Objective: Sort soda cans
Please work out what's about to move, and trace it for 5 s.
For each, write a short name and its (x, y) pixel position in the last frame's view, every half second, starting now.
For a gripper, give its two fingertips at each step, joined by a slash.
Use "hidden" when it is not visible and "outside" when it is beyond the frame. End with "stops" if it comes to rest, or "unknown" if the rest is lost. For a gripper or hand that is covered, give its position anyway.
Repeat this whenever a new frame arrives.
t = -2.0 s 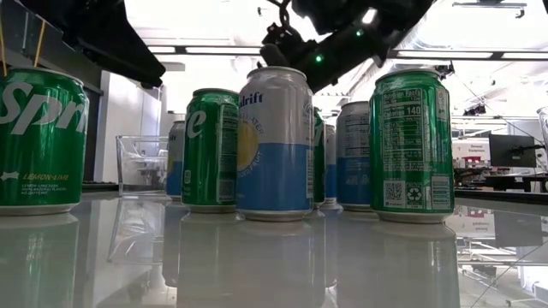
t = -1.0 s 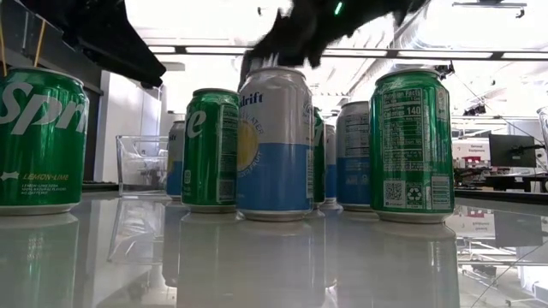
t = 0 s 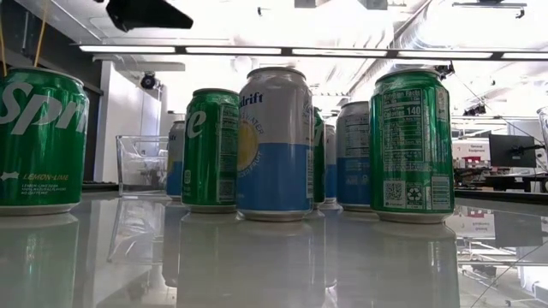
blue Red Bull can: hidden (519, 124) (512, 121) (513, 119) (513, 116) (514, 113) (523, 116) (532, 118) stops
robot's right gripper: outside outside/(430, 58) (519, 40)/(446, 83) (513, 55)/(443, 102) outside/(476, 127) (546, 71)/(466, 124) outside/(499, 130) outside/(527, 125) outside outside/(470, 64) outside/(481, 105)

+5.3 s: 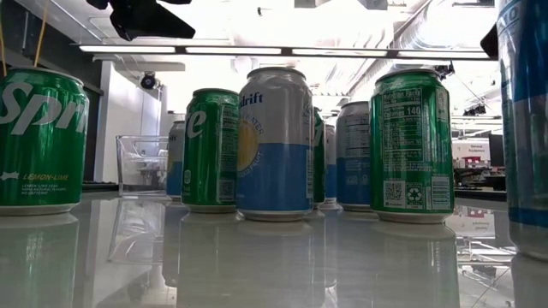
blue Red Bull can: (533, 121) (537, 85) (541, 48) hidden hidden hidden hidden hidden hidden hidden hidden
robot's right gripper: outside/(479, 97) outside outside/(519, 6) outside outside outside outside outside outside outside outside

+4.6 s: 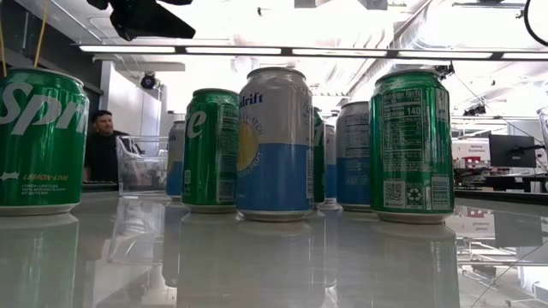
robot's left gripper: (195, 33)/(193, 3) (195, 34)/(194, 4) (202, 35)/(204, 6) stops
robot's right gripper: outside outside outside/(504, 3) outside/(388, 35) (421, 3)/(366, 53) (401, 73)/(379, 92) (389, 120)/(380, 125) (400, 88)/(392, 109) (459, 122)/(424, 132) (515, 69)/(444, 119) outside/(416, 36)

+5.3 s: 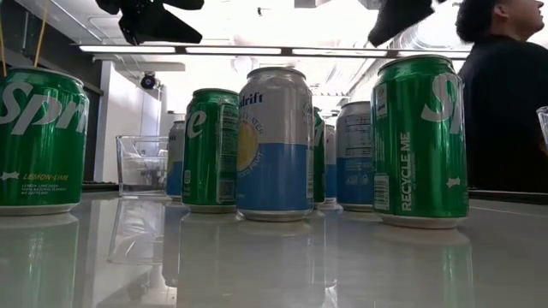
green Sprite can: (420, 143) (420, 143) (426, 141) (399, 86) (366, 36) (397, 110) (413, 155) (416, 166) stops
robot's left gripper: (202, 39)/(203, 9) (202, 39)/(203, 10) (202, 39)/(203, 9) (202, 39)/(203, 10) (199, 45)/(200, 18) (199, 45)/(201, 18) (199, 45)/(202, 18) (199, 46)/(203, 21) (198, 46)/(203, 22) (198, 46)/(203, 22) (195, 42)/(200, 17)
robot's right gripper: (425, 48)/(370, 75) (430, 129)/(376, 130) (434, 148)/(381, 147) (399, 3)/(356, 36) (372, 24)/(370, 29) (385, 109)/(390, 108) (399, 152)/(402, 151) (402, 162)/(405, 160) (403, 163)/(406, 162) (380, 126)/(388, 127) (329, 39)/(330, 57)

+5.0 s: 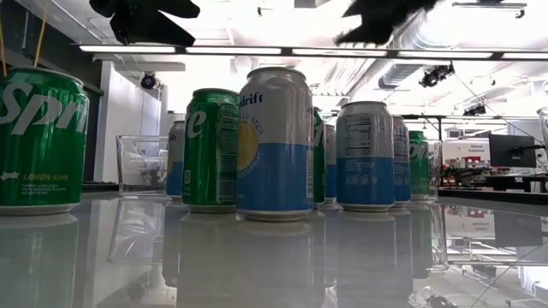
green Sprite can: (301, 157) (301, 157) (301, 157) (301, 156) (303, 153) (320, 119) (337, 85) (363, 126) hidden hidden hidden
robot's right gripper: (329, 39)/(330, 57) (286, 77)/(281, 88) (296, 140)/(287, 137) (293, 146)/(287, 147) (289, 132)/(283, 135) (293, 124)/(286, 127) (318, 40)/(315, 48) (352, 110)/(355, 113) (365, 145)/(365, 148) (368, 151)/(368, 156) (361, 137)/(362, 141)

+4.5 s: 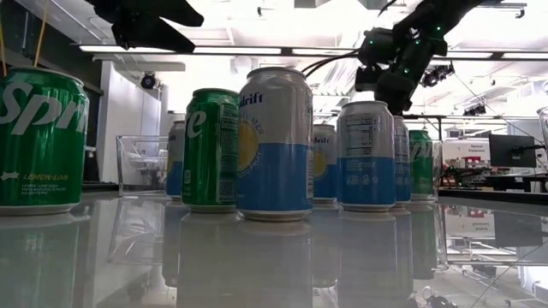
robot's left gripper: (195, 48)/(203, 25) (195, 49)/(202, 26) (189, 61)/(195, 48) (224, 55)/(224, 39) (199, 26)/outside (203, 76)/(185, 52) (191, 122)/(180, 113) (210, 113)/(198, 108) (184, 115)/(171, 107) (181, 97)/(175, 85) (182, 97)/(177, 86)
robot's right gripper: (368, 151)/(368, 156) (361, 137)/(362, 141) (317, 95)/(318, 102) (268, 67)/(267, 80) (309, 11)/(308, 29) outside outside/(341, 1) outside/(341, 6) (278, 54)/(295, 68) (261, 106)/(277, 114) (258, 116)/(266, 128)

